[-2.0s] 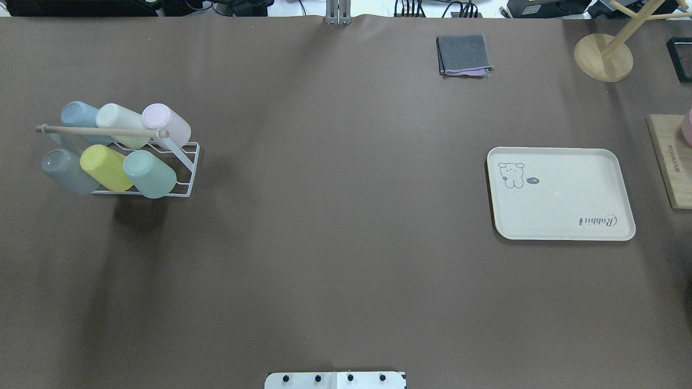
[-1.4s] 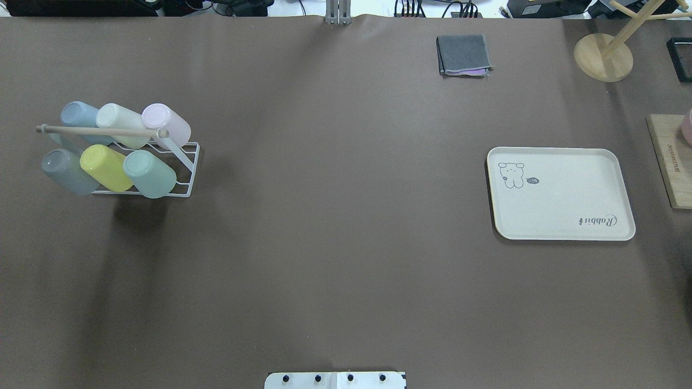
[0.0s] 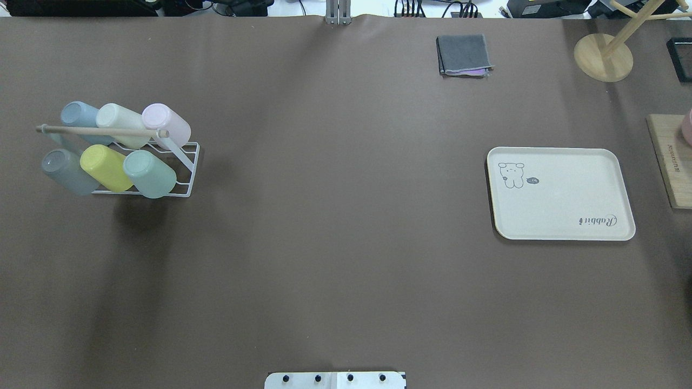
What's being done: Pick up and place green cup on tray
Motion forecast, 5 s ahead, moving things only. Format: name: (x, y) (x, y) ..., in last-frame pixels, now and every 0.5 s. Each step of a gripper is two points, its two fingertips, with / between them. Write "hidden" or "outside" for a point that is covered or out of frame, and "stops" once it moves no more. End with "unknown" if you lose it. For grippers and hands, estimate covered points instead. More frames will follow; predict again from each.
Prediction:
robot's left gripper: outside outside outside outside outside outside/(11, 198) (45, 196)/(73, 240) (81, 202)/(91, 254) (119, 169)/(109, 220) (138, 157)/(116, 203) (146, 156)/(122, 199)
robot's right gripper: outside outside outside outside (687, 140)/outside (613, 156)/(649, 161) (605, 181)/(641, 186) (611, 191)/(647, 194) (610, 195)/(639, 197) (610, 199)/(635, 201) (616, 201)/(623, 201)

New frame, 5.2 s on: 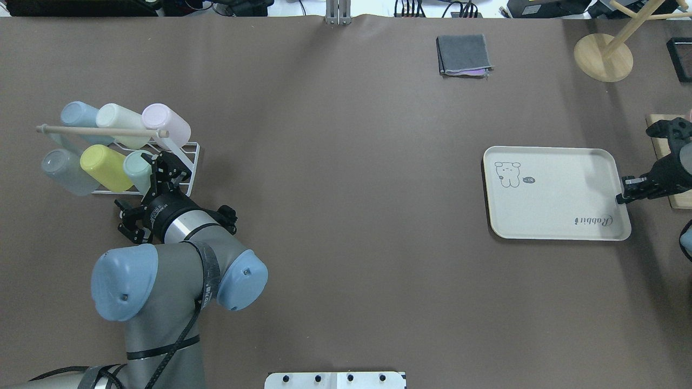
green cup: (149, 173) (149, 173) (149, 173) (149, 173) (149, 173) (148, 173) (146, 171) (145, 168) (146, 165) (150, 161) (168, 163)
white rabbit tray: (557, 193) (552, 185) (528, 147) (477, 129) (426, 140) (396, 166) (373, 186) (357, 199) (356, 183) (351, 163) (345, 161)
robot's left gripper: (146, 157)/(122, 199) (161, 171)/(132, 209) (175, 171)/(141, 204) (178, 166)/(142, 194) (169, 159)/(135, 185) (158, 152)/(127, 179) (152, 148)/(122, 175) (149, 147)/(125, 169) (153, 143)/(130, 166) (137, 133)/(111, 159) (134, 135)/(113, 165)
robot's right gripper: (619, 201)/(620, 201) (619, 192)/(620, 193) (601, 155)/(602, 156) (548, 140)/(550, 140) (498, 149)/(500, 150) (462, 181)/(463, 181) (435, 195)/(437, 195) (425, 202)/(426, 202) (422, 178)/(423, 178) (409, 156)/(410, 156) (401, 158)/(403, 158)

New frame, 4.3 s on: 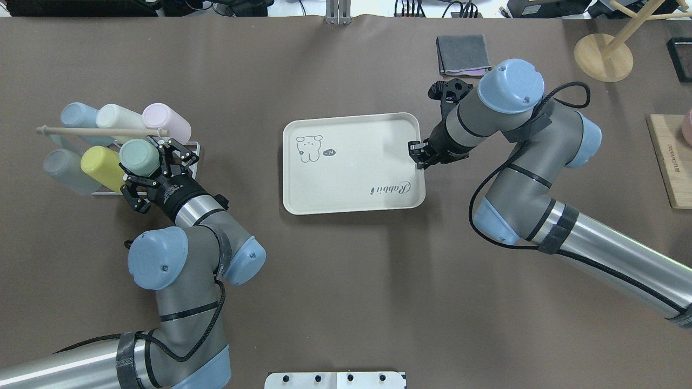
green cup: (144, 161) (162, 162) (180, 164) (198, 165) hidden hidden (319, 117) (324, 122) (327, 126) (329, 128) (333, 137)
white rabbit tray: (354, 163) (348, 162) (342, 160) (336, 159) stops
robot's left gripper: (143, 136)/(118, 160) (131, 134)/(107, 162) (141, 137)/(133, 171) (179, 150)/(196, 179) (248, 130)/(276, 147) (286, 104)/(316, 108) (302, 111)/(331, 107) (311, 125)/(339, 119) (312, 128)/(339, 123) (314, 129)/(340, 125) (317, 138)/(344, 133)
robot's right gripper: (415, 160)/(416, 160) (403, 155)/(405, 155) (396, 161)/(404, 161) (406, 144)/(438, 145) (450, 127)/(485, 129) (510, 132)/(545, 135) (549, 151)/(586, 154) (608, 153)/(648, 153) outside outside outside

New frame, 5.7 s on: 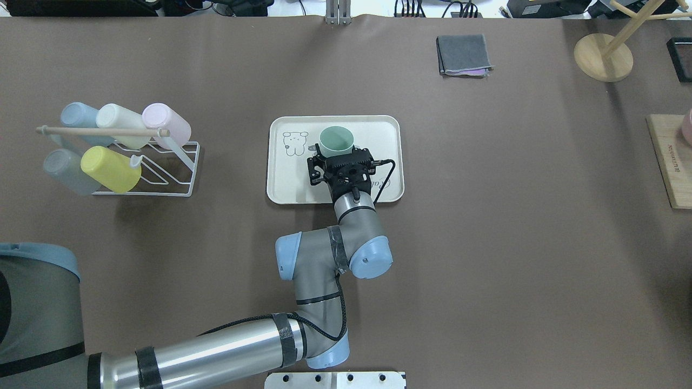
robot's left gripper: (320, 149)/(350, 144) (318, 153)/(355, 147) (313, 150)/(351, 144) (314, 143)/(354, 137) (296, 107)/(338, 104) (251, 60)/(293, 70) (138, 42)/(179, 53) outside/(31, 77) outside outside outside

